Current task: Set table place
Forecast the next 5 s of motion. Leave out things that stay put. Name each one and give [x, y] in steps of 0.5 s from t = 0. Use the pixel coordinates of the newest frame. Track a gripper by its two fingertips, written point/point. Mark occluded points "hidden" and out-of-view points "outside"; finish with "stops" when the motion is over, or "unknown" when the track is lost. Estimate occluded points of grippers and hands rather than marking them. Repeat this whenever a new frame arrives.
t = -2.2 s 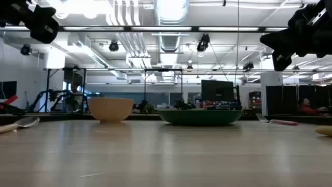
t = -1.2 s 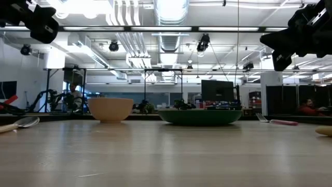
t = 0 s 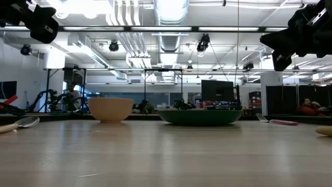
robot's left gripper: [53, 10]/outside [53, 10]/outside [53, 10]/outside [53, 10]/outside [54, 6]/[35, 0] outside outside outside outside outside outside
robot's right gripper: [261, 40]/[260, 40] [260, 40]/[260, 40] [260, 40]/[260, 40] [260, 40]/[260, 40] [255, 44]/[255, 44] [256, 29]/[256, 29] [249, 35]/[249, 35] [246, 34]/[246, 34] stops

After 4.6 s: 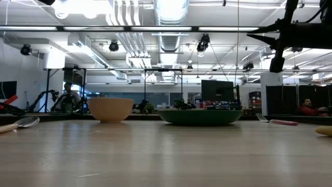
green plate: [200, 117] [200, 117] [200, 117] [200, 117] [200, 117] [203, 113] [207, 111] [214, 120] [225, 128] [219, 130] [206, 131]
robot's right gripper: [246, 35]/[246, 35] [246, 36]/[246, 36] [260, 9]/[260, 9] [246, 52]/[250, 55] [232, 101]/[237, 102] [221, 114]/[225, 114] [224, 118]/[224, 118] [229, 114]/[229, 114] [232, 114]/[232, 114] [228, 117]/[228, 117] [225, 116]/[225, 116]

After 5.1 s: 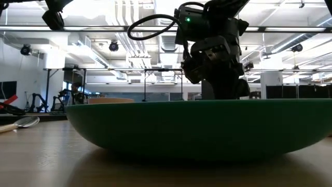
green plate: [203, 131] [204, 131] [204, 130] [204, 130] [204, 130] [204, 130] [204, 130] [204, 130] [204, 130] [203, 131] [194, 111]
robot's left gripper: outside outside outside outside [83, 4]/outside [82, 6]/outside [83, 7]/outside [83, 7]/outside [83, 5]/outside [84, 4]/outside [84, 3]/outside
robot's right gripper: [225, 115]/[225, 116] [210, 107]/[215, 112] [182, 92]/[189, 96] [158, 71]/[166, 77] [152, 59]/[158, 65] [152, 55]/[158, 61] [181, 80]/[186, 82] [221, 101]/[223, 102] [231, 100]/[233, 105] [222, 104]/[226, 109] [216, 109]/[220, 114]

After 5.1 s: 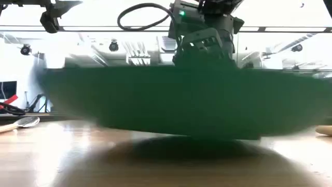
green plate: [190, 102] [179, 129] [177, 132] stops
robot's left gripper: [84, 2]/outside [84, 2]/outside [83, 8]/outside [85, 11]/outside [85, 27]/[85, 22] [90, 43]/[90, 43] [107, 65]/[108, 66] [111, 85]/[109, 86] [112, 95]/[111, 97] [114, 102]/[113, 104] [120, 101]/[120, 101]
robot's right gripper: [212, 110]/[216, 114] [208, 101]/[212, 107] [180, 95]/[182, 98] [179, 88]/[182, 91] [184, 75]/[187, 77] [180, 46]/[183, 49] [211, 16]/[216, 19] [234, 18]/[242, 21] [231, 33]/[239, 35] stops

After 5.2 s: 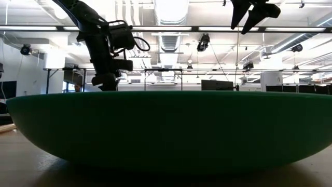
peach ribbed bowl: hidden hidden [137, 63] [148, 52] [167, 34] [167, 56] [176, 65] [185, 75] [192, 82] [184, 81] [174, 79]
robot's left gripper: [121, 101]/[121, 101] [121, 102]/[121, 102] [128, 71]/[128, 71] [150, 14]/[150, 14] outside [182, 9]/[182, 9] [199, 16]/[201, 10] [184, 45]/[189, 34] [173, 35]/[176, 25] [139, 78]/[140, 72] [139, 57]/[141, 50]
robot's right gripper: [233, 30]/[242, 34] [232, 30]/[242, 35] [234, 30]/[245, 35] [252, 25]/[261, 31] [289, 38]/[299, 45] [298, 44]/[308, 52] [298, 42]/[307, 50] [299, 43]/[307, 50] [302, 42]/[310, 50] [301, 42]/[309, 50] [303, 48]/[311, 55]

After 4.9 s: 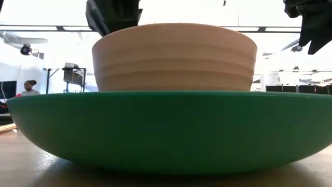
robot's left gripper: [134, 63]/[136, 57] outside outside outside outside outside outside [152, 8]/[152, 3] [159, 10]/[159, 5] [159, 15]/[159, 10] [159, 15]/[159, 10]
robot's right gripper: [303, 47]/[310, 54] [296, 35]/[300, 43] [286, 17]/[288, 28] [285, 41]/[291, 49] [287, 80]/[297, 81] [274, 97]/[285, 98] [274, 117]/[286, 115] [271, 124]/[281, 121] stops

